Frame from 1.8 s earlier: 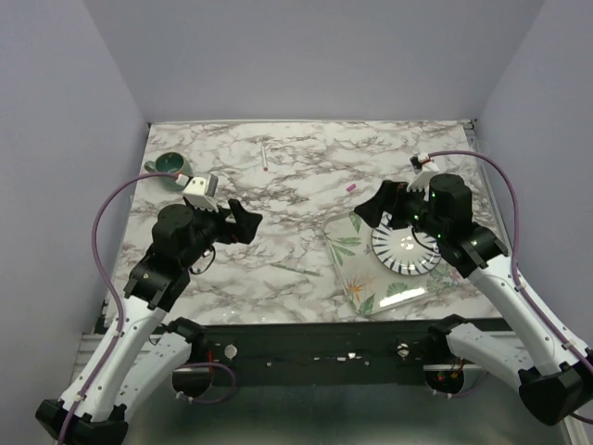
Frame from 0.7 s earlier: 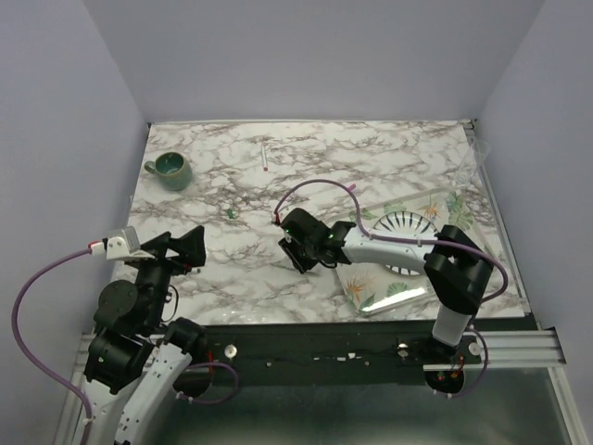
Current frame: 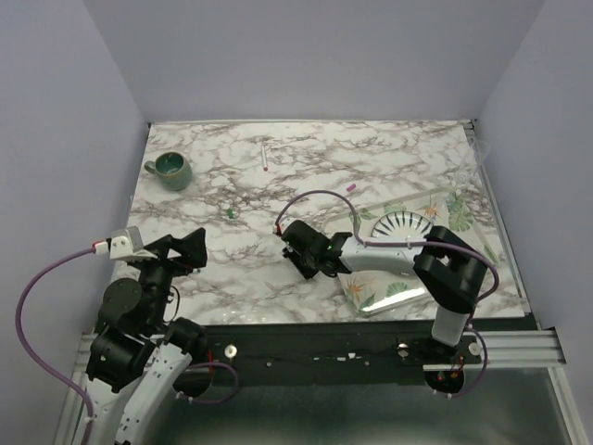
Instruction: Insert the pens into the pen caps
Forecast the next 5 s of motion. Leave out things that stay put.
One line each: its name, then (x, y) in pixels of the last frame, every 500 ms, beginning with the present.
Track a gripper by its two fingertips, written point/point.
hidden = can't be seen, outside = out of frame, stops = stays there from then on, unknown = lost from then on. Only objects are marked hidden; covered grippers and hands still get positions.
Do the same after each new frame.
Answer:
thin green pen: (296, 270) (293, 247) (288, 242) (282, 254) (279, 248) (306, 234) (324, 232) (338, 231) (344, 229) (345, 230) (323, 251)
clear pen cap: (266, 286) (266, 286) (266, 286) (266, 286) (266, 286) (266, 286) (266, 286) (266, 286) (266, 286) (266, 286) (277, 246)
robot's left gripper: (171, 234)/(201, 228) (215, 232)/(238, 227) (260, 228)/(276, 228) (278, 227)/(278, 227) (280, 228)/(280, 228) (242, 228)/(257, 218) (234, 277)/(246, 261) (257, 278)/(265, 269) (264, 285)/(271, 278) (266, 287)/(266, 287) (277, 254)/(277, 254)
robot's right gripper: (302, 270)/(304, 268) (303, 242)/(303, 242) (288, 244)/(288, 244) (277, 258)/(283, 254) (284, 271)/(284, 271) (304, 258)/(304, 258) (325, 258)/(325, 258) (334, 255)/(334, 255) (339, 254)/(339, 254) (340, 253)/(340, 253) (323, 274)/(323, 274)

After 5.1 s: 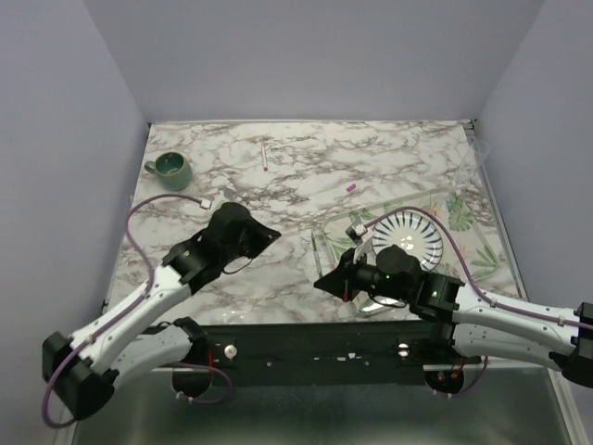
thin green pen: (317, 257) (297, 267) (290, 267) stops
clear pen cap: (280, 235) (278, 219) (285, 224) (284, 227) (282, 229) stops
robot's left gripper: (278, 234)/(278, 234) (273, 211)/(273, 211) (285, 222)/(285, 222) (283, 224)/(283, 224) (281, 227)/(281, 227) (278, 223)/(278, 223) (279, 224)/(279, 224) (285, 233)/(285, 233) (279, 225)/(279, 225) stops
robot's right gripper: (317, 281)/(317, 281) (297, 296)/(297, 296) (292, 295)/(292, 295) stops

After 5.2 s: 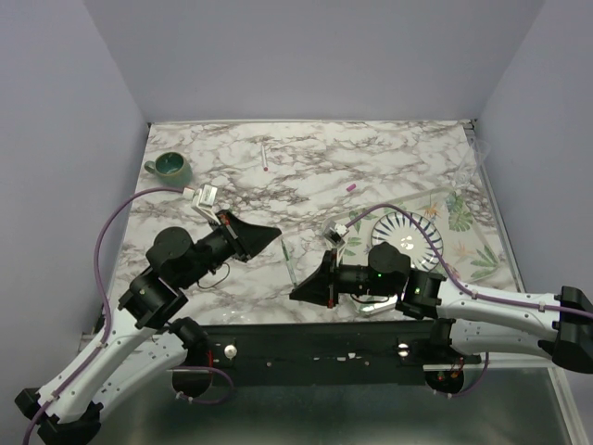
thin green pen: (289, 263) (290, 266) (294, 266) (294, 254) (295, 242) (293, 235) (289, 237) (290, 244) (298, 248) stops
clear pen cap: (281, 233) (284, 237) (286, 244) (285, 233) (284, 222) (282, 212) (281, 214) (282, 224) hidden hidden (295, 232)
robot's left gripper: (279, 229)/(279, 229) (283, 234)/(283, 234) (285, 238)/(285, 238) (287, 232)/(287, 232) (285, 221)/(285, 221) (286, 212)/(286, 212) (279, 206)/(299, 208) (210, 218)/(240, 212) (169, 239)/(198, 226) (176, 239)/(206, 225) (182, 242)/(211, 224)
robot's right gripper: (291, 293)/(291, 293) (295, 293)/(295, 293) (298, 288)/(298, 288) (302, 275)/(302, 275) (303, 259)/(303, 259) (301, 254)/(301, 254) (293, 253)/(293, 253) (289, 262)/(290, 262) (296, 259)/(302, 259) (296, 259)/(304, 259) (302, 242)/(313, 241)

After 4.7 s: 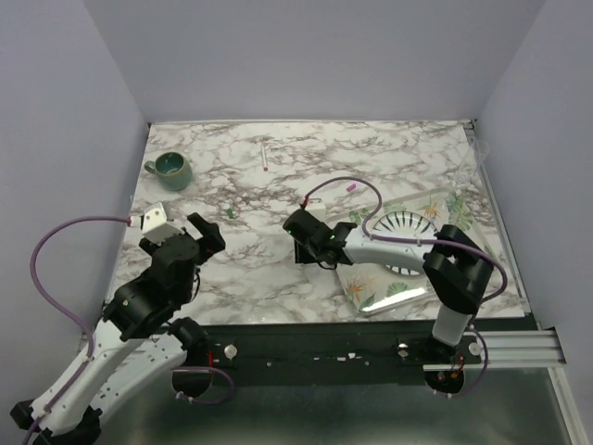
white marker with green tip: (179, 271) (179, 271) (179, 271) (179, 271) (194, 261) (218, 253) (251, 241) (255, 242) (256, 243) (267, 238) (293, 230)
robot's left gripper: (185, 239)/(215, 225) (151, 253)/(169, 226) (147, 280)/(150, 254) (165, 275)/(167, 251) (182, 264)/(183, 258) (216, 253)/(216, 253) (249, 232)/(249, 232) (255, 236)/(255, 236) (256, 236)/(256, 236) (252, 239)/(260, 233) (212, 222)/(228, 207)
robot's right gripper: (298, 255)/(309, 254) (306, 243)/(321, 241) (300, 246)/(315, 242) (297, 241)/(311, 237) (309, 244)/(324, 240) (311, 254)/(325, 250) (273, 266)/(288, 260) (253, 260)/(265, 254) (252, 258)/(259, 255) (258, 261)/(258, 261) (291, 239)/(291, 239)

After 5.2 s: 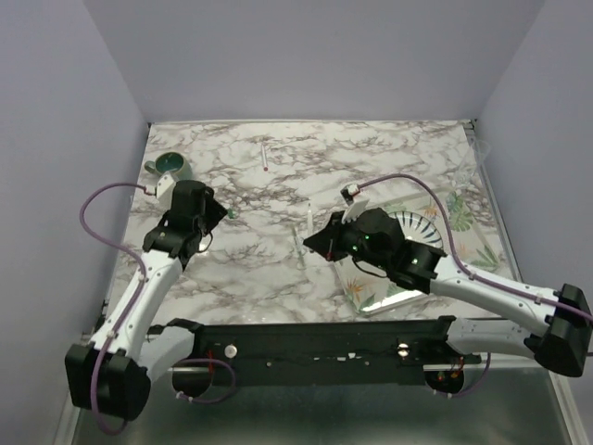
white marker with green tip: (309, 226) (335, 222) (340, 222) (341, 223) (344, 224) (344, 224) (349, 222) (350, 222) (350, 222) (348, 224) (323, 245)
green pen cap: (230, 213) (230, 213) (230, 213) (233, 218) hidden (236, 223) (236, 223) hidden hidden hidden (266, 189)
robot's left gripper: (205, 221)/(221, 206) (212, 199)/(218, 195) (221, 203)/(221, 203) (234, 211)/(234, 211) (246, 223)/(246, 223) (234, 213)/(240, 201) (235, 222)/(235, 208) (235, 228)/(236, 216) (236, 224)/(236, 222) (231, 239)/(231, 237) (267, 188)/(268, 187)
robot's right gripper: (308, 240)/(308, 240) (331, 235)/(331, 235) (335, 235)/(335, 235) (337, 236)/(337, 236) (339, 236)/(339, 236) (339, 236)/(339, 236) (344, 236)/(344, 236) (346, 236)/(346, 236) (346, 235)/(346, 235) (345, 237)/(345, 237) (320, 256)/(320, 256)

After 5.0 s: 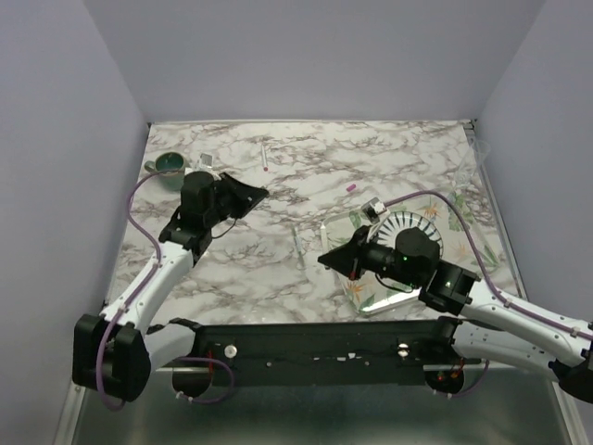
white marker with green tip: (324, 245) (304, 252) (288, 245) (284, 241) (284, 241) (282, 238) (283, 233) (285, 226) (285, 231) stops
green pen cap: (265, 189) (277, 193) (276, 200) (274, 206) (274, 210) (274, 212) (276, 210) (278, 205) (280, 212) stops
robot's left gripper: (265, 191)/(266, 190) (279, 194)/(280, 195) (278, 202)/(278, 202) (276, 207)/(277, 207) (276, 211)/(277, 211) (277, 214)/(277, 215) (278, 216)/(281, 219) (275, 206)/(283, 214) (277, 194)/(286, 202) (278, 192)/(284, 199) (279, 198)/(285, 204)
robot's right gripper: (321, 255)/(321, 255) (301, 263)/(301, 263) (285, 257)/(285, 257) (282, 253)/(282, 253) (282, 252)/(282, 252) (281, 249)/(281, 249) (282, 242)/(282, 242) (284, 237)/(284, 237) (284, 242)/(284, 242) stops

